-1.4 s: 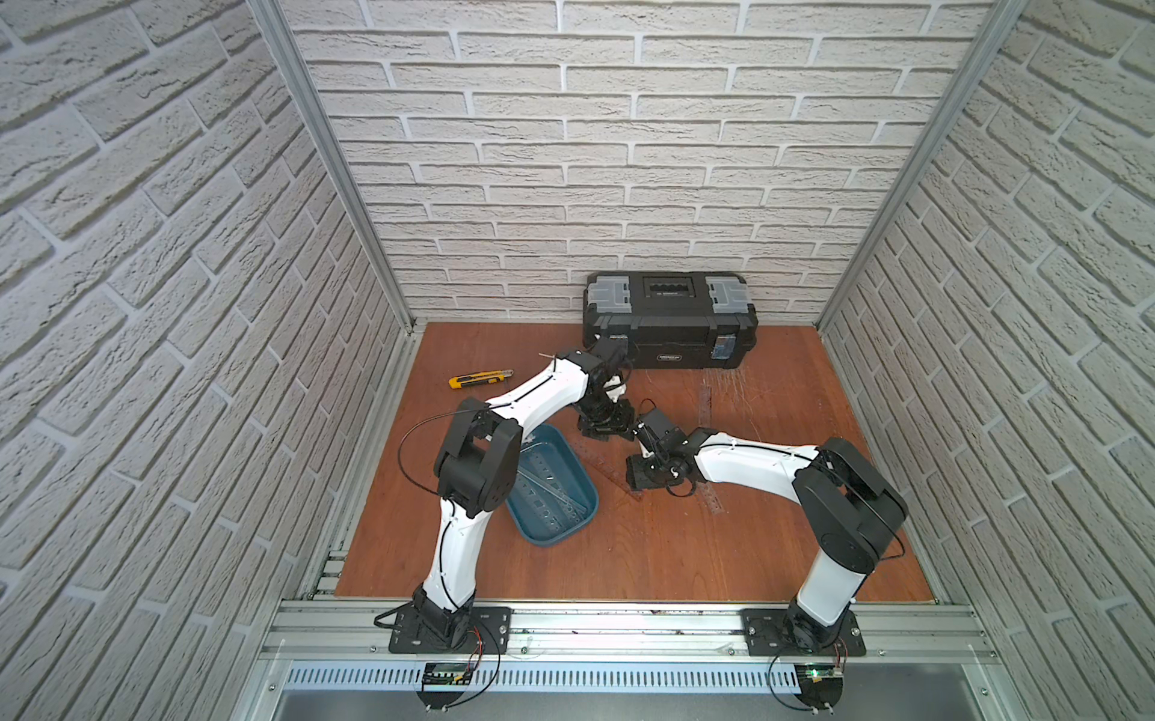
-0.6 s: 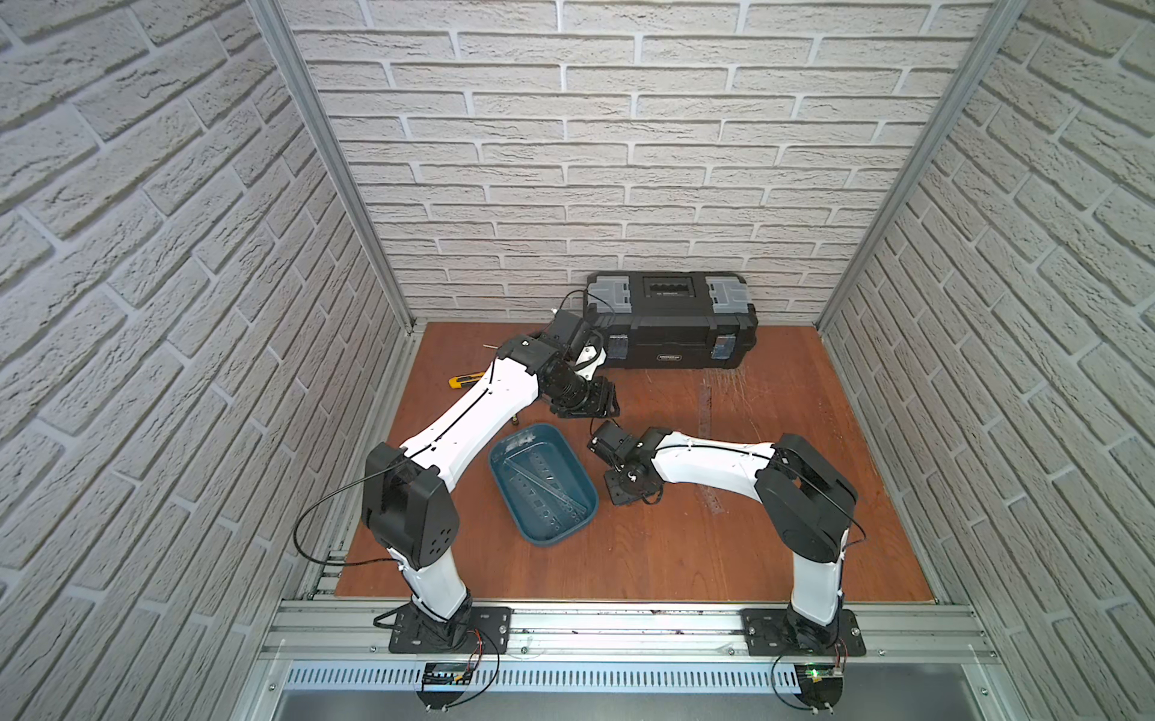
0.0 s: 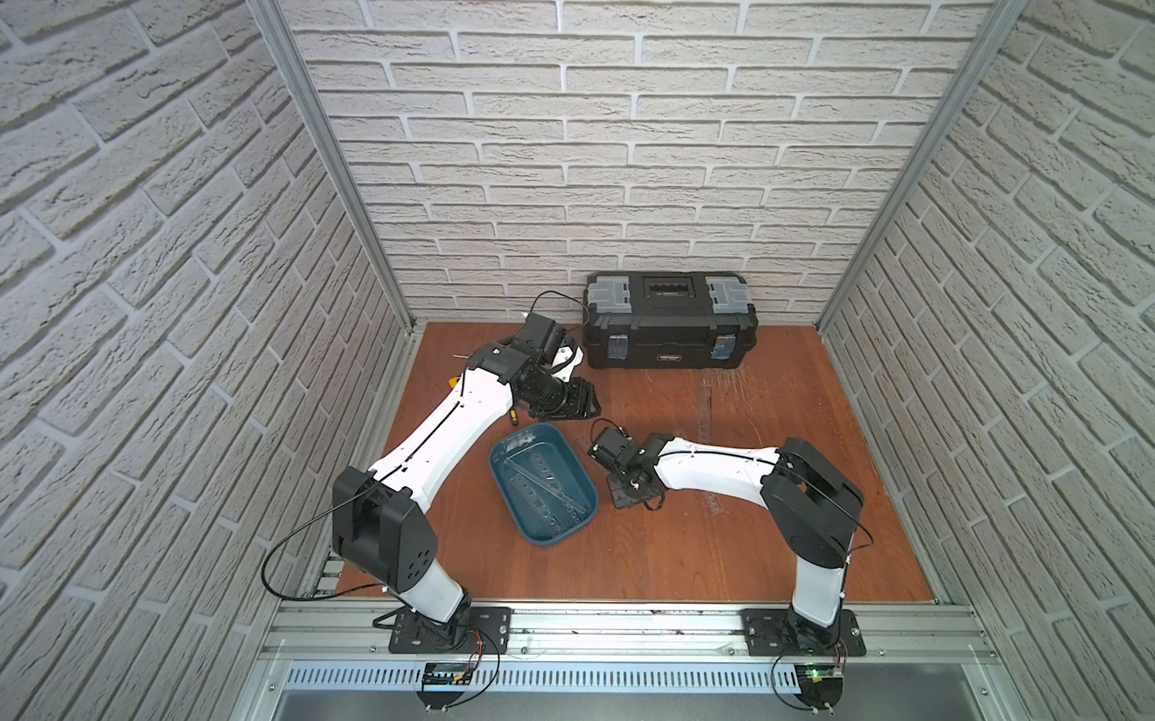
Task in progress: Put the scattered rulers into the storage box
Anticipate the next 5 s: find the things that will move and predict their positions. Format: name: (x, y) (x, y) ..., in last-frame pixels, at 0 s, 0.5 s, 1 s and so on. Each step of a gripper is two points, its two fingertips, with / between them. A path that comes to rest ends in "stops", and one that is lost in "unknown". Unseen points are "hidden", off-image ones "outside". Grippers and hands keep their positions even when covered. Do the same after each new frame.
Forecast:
robot's left gripper: (573, 415)/(600, 413) (567, 414)/(594, 412) (532, 430)/(560, 426) (527, 431)/(554, 426) (526, 432)/(554, 426) (527, 434)/(555, 426) (528, 435)/(555, 427) (528, 435)/(556, 427) (531, 433)/(558, 425) (540, 432)/(567, 425) (583, 425)/(607, 424)
robot's right gripper: (631, 491)/(632, 491) (642, 469)/(652, 466) (602, 481)/(620, 472) (602, 483)/(621, 470) (602, 483)/(619, 471) (603, 482)/(619, 472) (609, 475)/(615, 472) (619, 476)/(619, 476) (623, 473)/(633, 468) (623, 494)/(641, 484) (634, 513)/(657, 515)

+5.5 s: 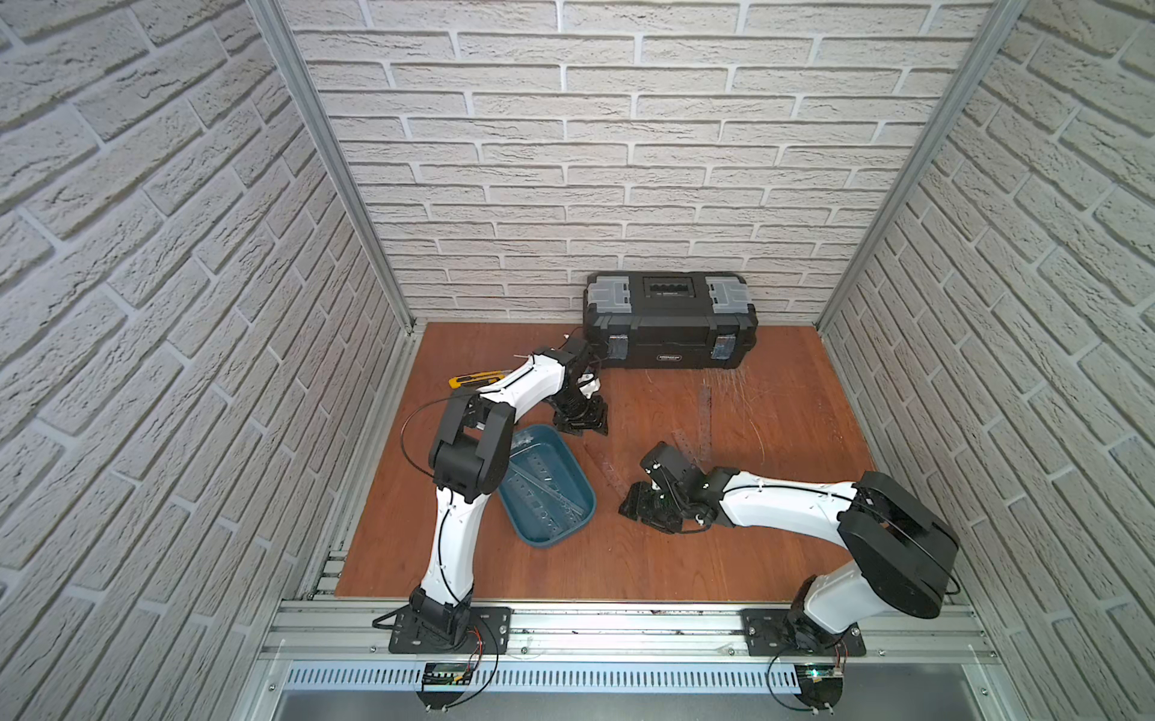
short clear ruler: (612, 474) (612, 474) (612, 467) (624, 461) (628, 460) (629, 458) (633, 458) (655, 458) (662, 452) stops
robot's left gripper: (584, 434)/(608, 434) (588, 439)/(612, 440) (594, 442)/(617, 444) (608, 450)/(632, 452) (610, 451)/(634, 451) (612, 449)/(636, 449) (611, 454)/(636, 453) (613, 446)/(637, 444) (593, 398)/(618, 395) (583, 419)/(608, 414) (584, 416)/(609, 411)
robot's right gripper: (619, 512)/(641, 521) (620, 513)/(641, 522) (614, 505)/(634, 515) (634, 494)/(654, 503) (644, 494)/(665, 496) (670, 489)/(676, 489) (677, 484)/(677, 484) (673, 473)/(680, 471) (657, 441)/(679, 428) (658, 450)/(678, 437) (667, 447)/(668, 447)

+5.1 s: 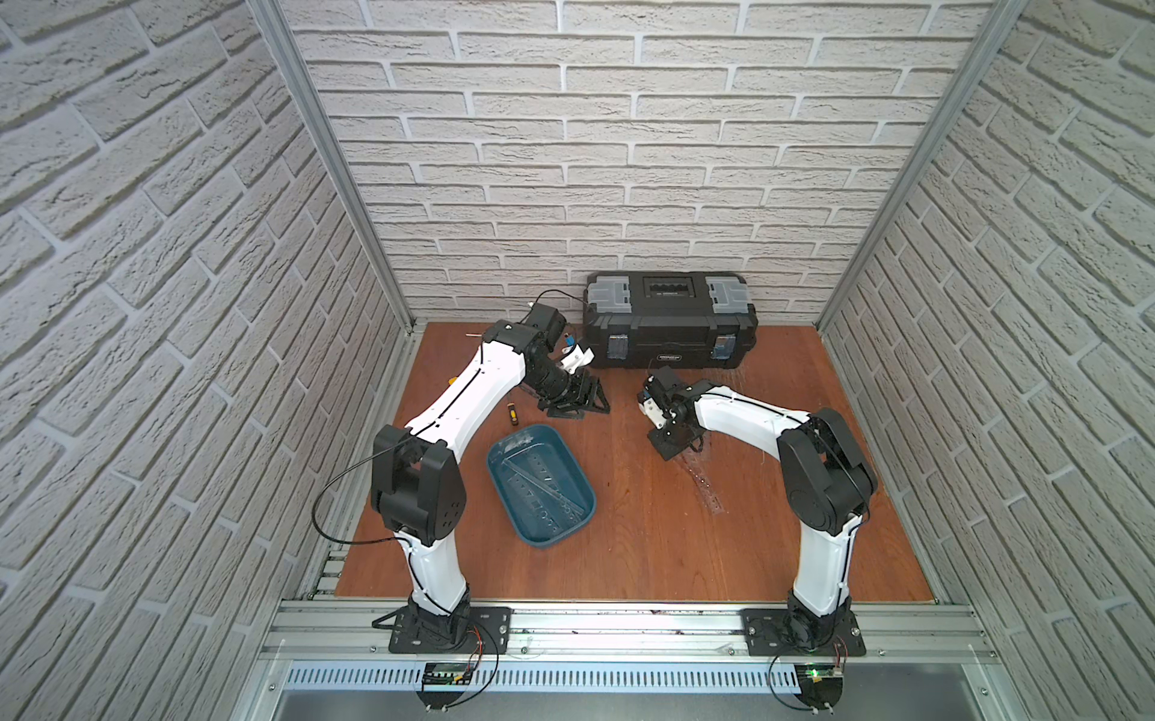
short clear ruler: (666, 451) (638, 456) (552, 477) (543, 486) (536, 492) stops
clear stencil ruler: (698, 472) (698, 472) (698, 472) (698, 472) (698, 472) (698, 472) (698, 472) (686, 469) (662, 476) stops
robot's left gripper: (584, 416)/(609, 411) (544, 405)/(570, 398) (505, 418)/(533, 407) (516, 408)/(543, 398) (586, 410)/(613, 407) (636, 410)/(659, 410) (621, 411)/(644, 410) (612, 412)/(636, 411) (616, 418)/(639, 416) (617, 443)/(641, 442) (620, 449)/(644, 449)
robot's right gripper: (668, 447)/(669, 447) (614, 424)/(615, 423) (531, 461)/(532, 461) (542, 452)/(561, 445) (655, 438)/(679, 434) (694, 468)/(718, 471) (683, 466)/(707, 469) (653, 446)/(673, 447) (633, 461)/(653, 460) (671, 483)/(695, 486) (690, 498)/(716, 506)

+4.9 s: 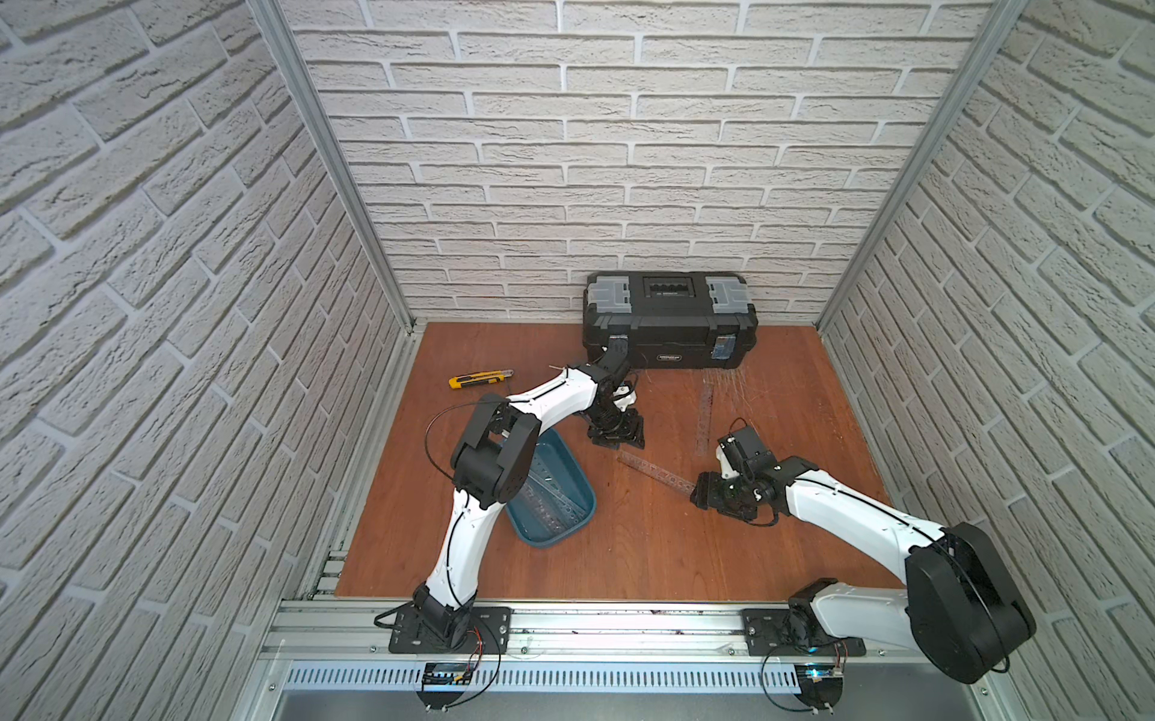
clear stencil ruler: (659, 474) (659, 472) (657, 459) (656, 457) (649, 460) (646, 461) (646, 461) (646, 461) (646, 461) (645, 464) (626, 437)
robot's left gripper: (620, 448)/(644, 447) (620, 451)/(644, 450) (621, 452)/(645, 452) (624, 453)/(648, 454) (626, 460)/(651, 462) (626, 453)/(649, 458) (643, 439)/(663, 463) (648, 446)/(663, 477) (649, 454)/(658, 475) (652, 460)/(657, 472) (646, 421)/(653, 434)
robot's right gripper: (692, 499)/(718, 507) (680, 491)/(705, 501) (666, 479)/(689, 490) (678, 482)/(695, 485) (696, 482)/(696, 482) (695, 480)/(695, 480) (696, 466)/(718, 467) (719, 479)/(741, 482) (729, 478)/(750, 481) stops

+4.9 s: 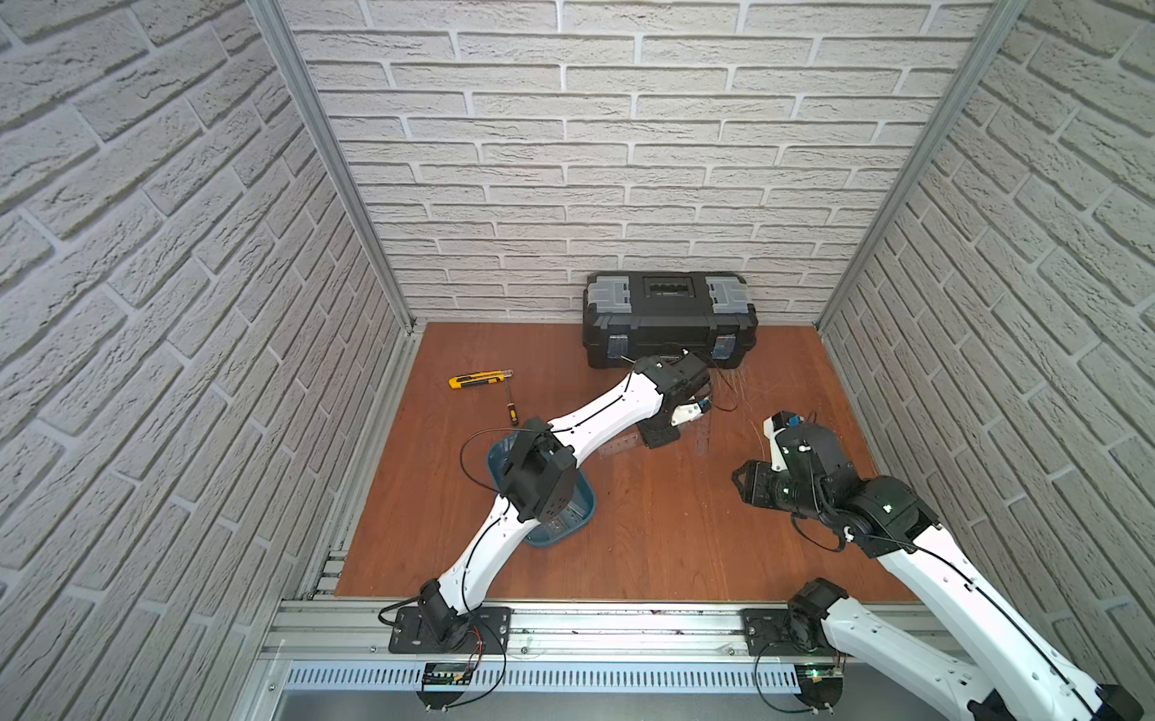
clear stencil ruler: (635, 438) (565, 431) (545, 496) stops
long clear ruler: (706, 413) (706, 413) (706, 413) (705, 413) (704, 414) (704, 415) (704, 415) (696, 423) (674, 455) (668, 469) (669, 470)
robot's left gripper: (648, 428)/(654, 441) (586, 403)/(599, 415) (542, 457)/(561, 460) (535, 436)/(566, 437) (561, 420)/(590, 424) (570, 424)/(599, 429) (575, 423)/(603, 428) (581, 427)/(609, 432) (587, 428)/(614, 434) (609, 425)/(634, 431) (637, 468)/(664, 471)
robot's right gripper: (734, 476)/(755, 480) (716, 464)/(736, 467) (699, 460)/(718, 463) (701, 447)/(729, 452) (686, 419)/(712, 423) (694, 428)/(719, 433) (700, 429)/(709, 431) (692, 436)/(693, 437) (670, 471)/(671, 471) (691, 497)/(692, 497) (679, 422)/(698, 424)

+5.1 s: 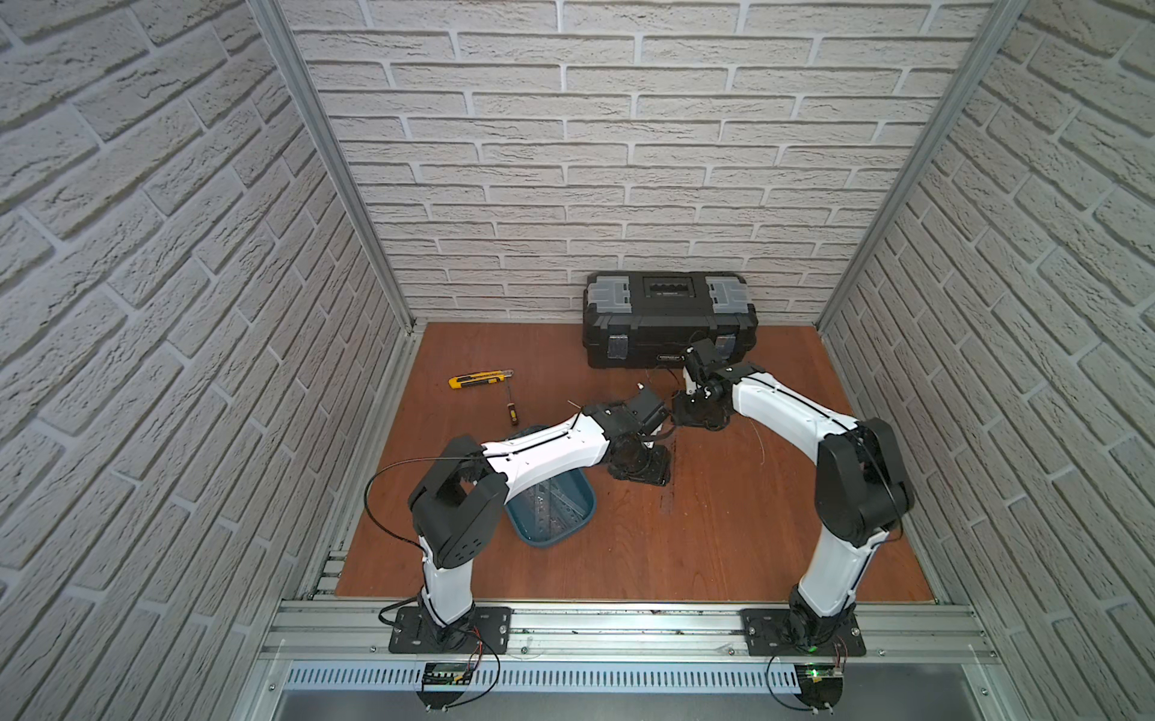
long clear ruler: (670, 470) (670, 470) (670, 470) (682, 485) (686, 493) (682, 489) (678, 485) (674, 479) (671, 465) stops
robot's left gripper: (641, 475)/(668, 479) (650, 501)/(677, 506) (641, 488)/(669, 495) (622, 470)/(652, 475) (619, 468)/(649, 472) (614, 462)/(644, 467) (599, 461)/(629, 464) (590, 453)/(620, 454) (596, 428)/(625, 429) (627, 428)/(651, 430) (633, 434)/(655, 436)
robot's right gripper: (672, 419)/(691, 420) (653, 424)/(669, 424) (646, 432)/(661, 432) (673, 454)/(689, 456) (709, 497)/(727, 500) (683, 513)/(703, 514) (656, 513)/(676, 513) (627, 472)/(646, 474) (639, 469)/(658, 472) (695, 498)/(720, 506) (708, 501)/(736, 515)

